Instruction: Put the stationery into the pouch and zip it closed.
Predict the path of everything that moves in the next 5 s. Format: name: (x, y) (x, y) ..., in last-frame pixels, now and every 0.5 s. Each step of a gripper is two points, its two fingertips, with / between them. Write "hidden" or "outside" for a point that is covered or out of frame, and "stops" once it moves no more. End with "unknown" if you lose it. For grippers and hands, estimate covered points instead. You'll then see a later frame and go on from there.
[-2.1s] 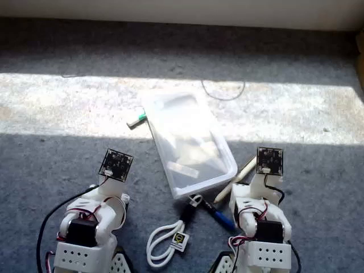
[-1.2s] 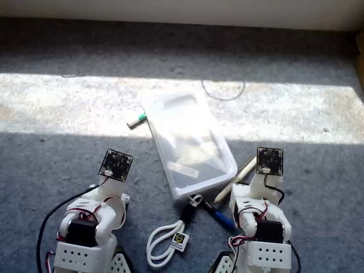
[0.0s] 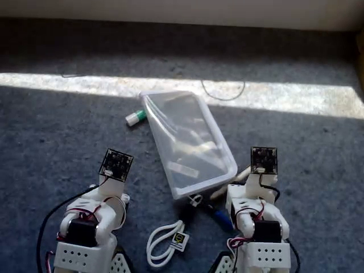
right gripper: (243, 183)/(248, 183) (237, 183)/(242, 183) (238, 171)/(244, 171) (222, 174)/(228, 173) (208, 186)/(216, 183) (190, 202)/(213, 193) (181, 207)/(208, 196) (181, 214)/(207, 204) (181, 214)/(205, 206) (183, 214)/(200, 208) (186, 212)/(193, 209)

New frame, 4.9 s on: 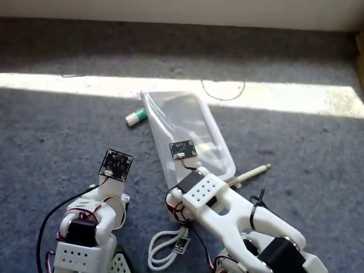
translucent zipper pouch: (187, 142) (187, 139) (184, 127) (184, 118) (185, 115) (188, 114) (189, 115) (190, 115) (191, 115) (189, 119) (188, 127)
left gripper: (109, 193)/(114, 195) (109, 193)/(114, 195) (109, 193)/(114, 195) (109, 193)/(114, 195) (109, 193)/(114, 195) (109, 192)/(114, 194) (103, 178)/(108, 179) (88, 146)/(94, 146) (96, 140)/(121, 139) (103, 141)/(132, 140) (119, 152)/(150, 156)
right gripper: (187, 214)/(194, 212) (183, 204)/(190, 200) (169, 181)/(176, 177) (162, 165)/(169, 161) (162, 162)/(169, 158) (160, 159)/(168, 155) (161, 159)/(171, 154) (165, 160)/(176, 153) (166, 159)/(177, 152) (166, 170)/(177, 164) (165, 174)/(175, 168)

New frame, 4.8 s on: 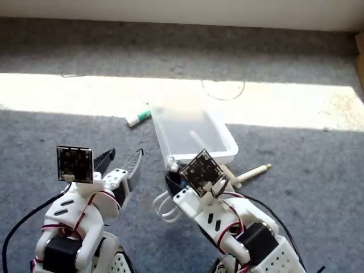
translucent zipper pouch: (189, 124) (185, 133) (185, 133) (184, 133) (179, 132) (177, 132) (175, 131) (173, 130) (168, 131) (169, 132) (172, 134)
green and white glue stick: (144, 114) (144, 114) (144, 114) (144, 114) (144, 114) (143, 115) (139, 117) (137, 118) (137, 118) (138, 120) (139, 121)
left gripper: (114, 148)/(142, 149) (127, 158)/(162, 167) (131, 159)/(162, 169) (134, 161)/(161, 169) (136, 160)/(153, 165) (136, 158)/(143, 161) (135, 157)/(140, 159) (134, 156)/(139, 157) (127, 151)/(132, 152) (126, 149)/(135, 151) (127, 147)/(140, 152)
right gripper: (168, 173)/(178, 168) (160, 177)/(171, 169) (161, 180)/(172, 172) (162, 182)/(173, 174) (164, 182)/(176, 174) (173, 176)/(184, 168) (185, 167)/(195, 161) (195, 161)/(205, 156) (210, 153)/(220, 148) (210, 155)/(220, 150) (205, 161)/(216, 155)

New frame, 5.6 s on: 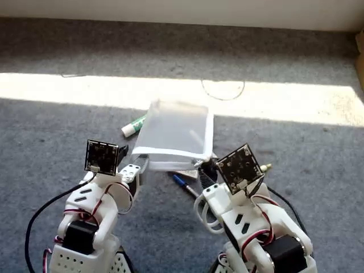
translucent zipper pouch: (175, 136) (170, 135) (163, 125) (148, 117) (146, 117) (140, 117) (129, 117) (118, 118) (109, 117) stops
left gripper: (127, 145)/(147, 153) (127, 144)/(134, 150) (118, 132)/(124, 138) (103, 124)/(108, 130) (97, 116)/(104, 122) (90, 113)/(97, 118) (82, 117)/(88, 121) (73, 120)/(79, 123) (65, 121)/(71, 125) (65, 123)/(72, 126) (66, 124)/(72, 127)
right gripper: (200, 168)/(211, 162) (200, 167)/(214, 159) (209, 159)/(232, 146) (226, 140)/(250, 133) (224, 139)/(248, 133) (220, 137)/(244, 131) (212, 135)/(236, 127) (204, 133)/(228, 124) (195, 140)/(218, 129) (193, 149)/(213, 136) (191, 148)/(211, 135)

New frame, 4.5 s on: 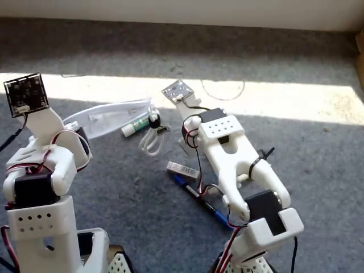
translucent zipper pouch: (109, 118) (110, 118) (113, 118) (114, 118) (114, 118) (114, 118) (109, 117) (111, 114) (118, 106) stops
cream pen: (239, 179) (239, 179) (241, 178) (242, 178) (238, 182) (235, 187) stops
pastel blue and pink pen: (215, 159) (215, 159) hidden hidden (212, 160) (216, 154) (215, 136) (215, 114) (202, 91) (165, 75) (128, 81)
left gripper: (65, 123)/(72, 126) (66, 124)/(72, 127) (68, 125)/(74, 128) (69, 126)/(76, 129) (69, 126)/(76, 129) (69, 126)/(76, 129) (65, 123)/(71, 126) (67, 116)/(73, 119) (77, 105)/(83, 109) stops
right gripper: (193, 149)/(213, 136) (191, 148)/(211, 135) (193, 149)/(210, 139) (196, 149)/(206, 142) (198, 144)/(205, 139) (202, 130)/(209, 125) (201, 108)/(210, 104) (202, 89)/(212, 86) (189, 72)/(203, 69) (148, 59)/(163, 52) (110, 65)/(125, 55)

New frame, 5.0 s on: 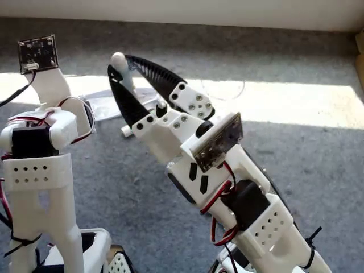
translucent zipper pouch: (119, 105) (119, 105) (119, 105) (119, 105) (113, 104) (94, 103) (78, 103) (72, 106) (67, 108) stops
pastel blue and pink pen: (128, 81) (124, 84) (120, 88) (116, 96) (108, 110) (89, 111) (73, 112) (68, 114) (63, 116) stops
left gripper: (78, 102)/(84, 106) (78, 102)/(84, 106) (78, 102)/(84, 106) (78, 102)/(84, 106) (72, 103)/(78, 107) (53, 104)/(59, 107) (38, 105)/(44, 108) (32, 107)/(38, 110) (26, 109)/(32, 113) stops
right gripper: (110, 65)/(125, 55) (105, 68)/(120, 59) (101, 72)/(115, 64) (98, 75)/(112, 65) (107, 71)/(121, 57) (118, 66)/(131, 54) (126, 58)/(140, 48) (138, 50)/(154, 46) (139, 61)/(158, 60) (139, 83)/(160, 84) (138, 105)/(159, 109)

